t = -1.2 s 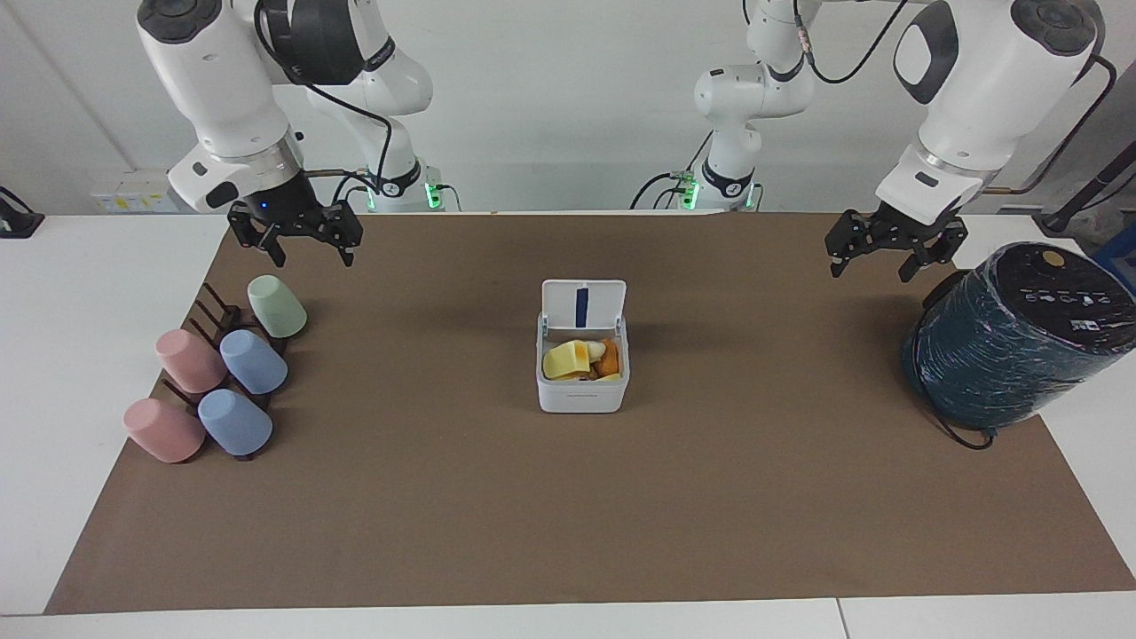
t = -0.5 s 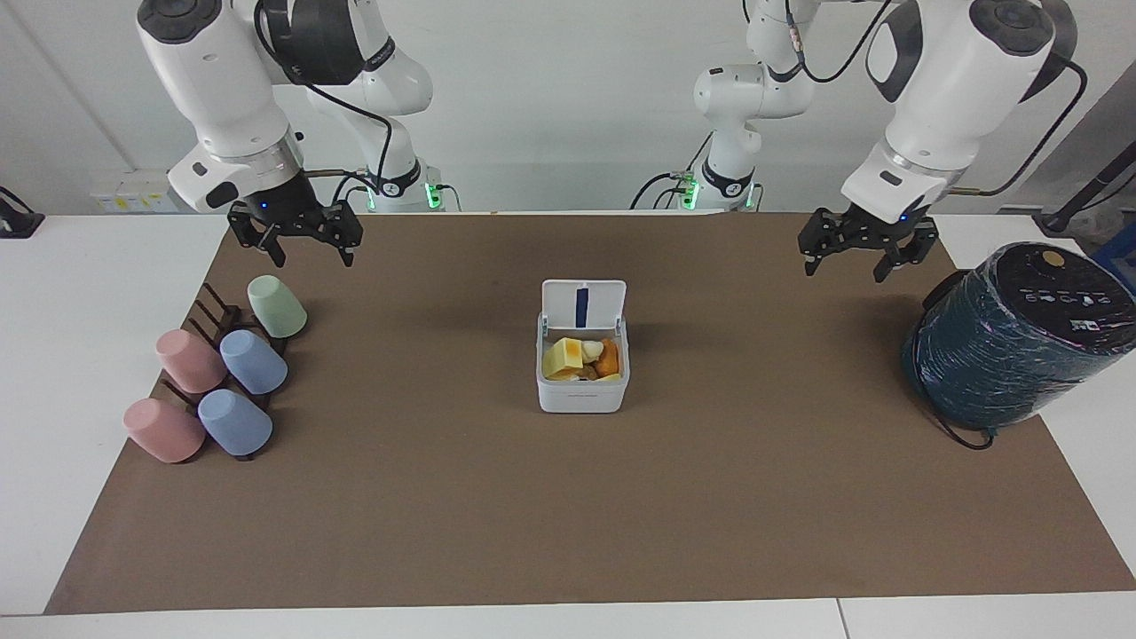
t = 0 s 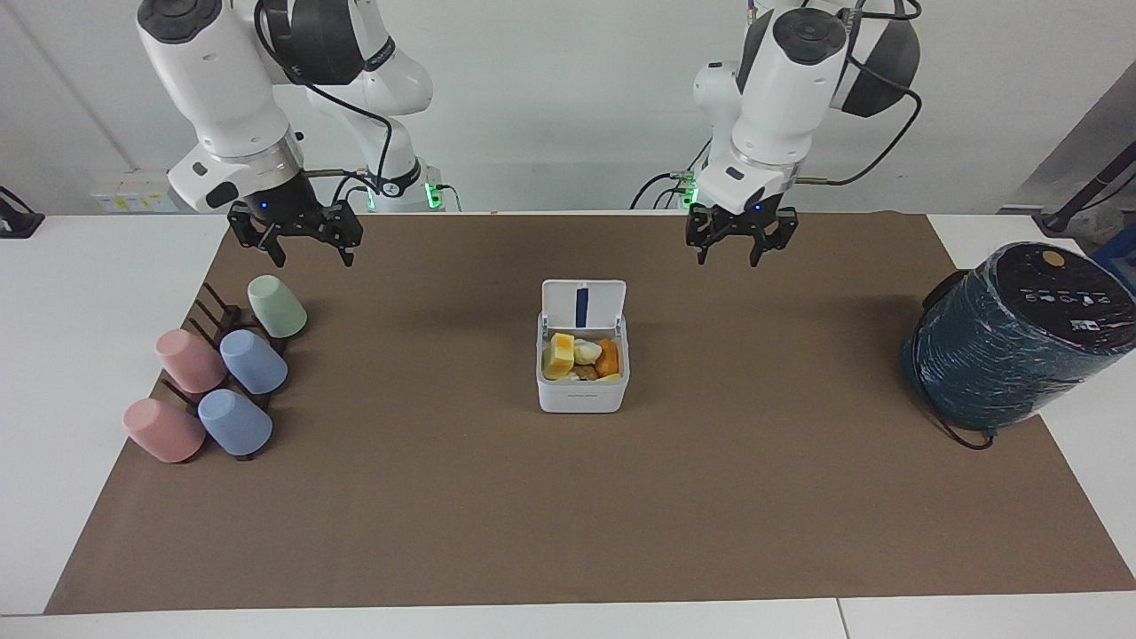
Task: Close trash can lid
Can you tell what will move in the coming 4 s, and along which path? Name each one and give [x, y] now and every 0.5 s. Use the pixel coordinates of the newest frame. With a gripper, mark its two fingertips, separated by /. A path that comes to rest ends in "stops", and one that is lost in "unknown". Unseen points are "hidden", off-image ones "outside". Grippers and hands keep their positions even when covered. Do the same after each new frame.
white trash can lid: [582, 304] [582, 304] [582, 310] [582, 326] [582, 346] stops
robot's left gripper: [702, 260]/[752, 262] [615, 250]/[640, 251] [582, 292]/[599, 294] [589, 330]/[600, 332] [583, 353]/[592, 355] [583, 352]/[593, 352] [591, 331]/[602, 331] [706, 275]/[729, 275] [829, 260]/[889, 258]

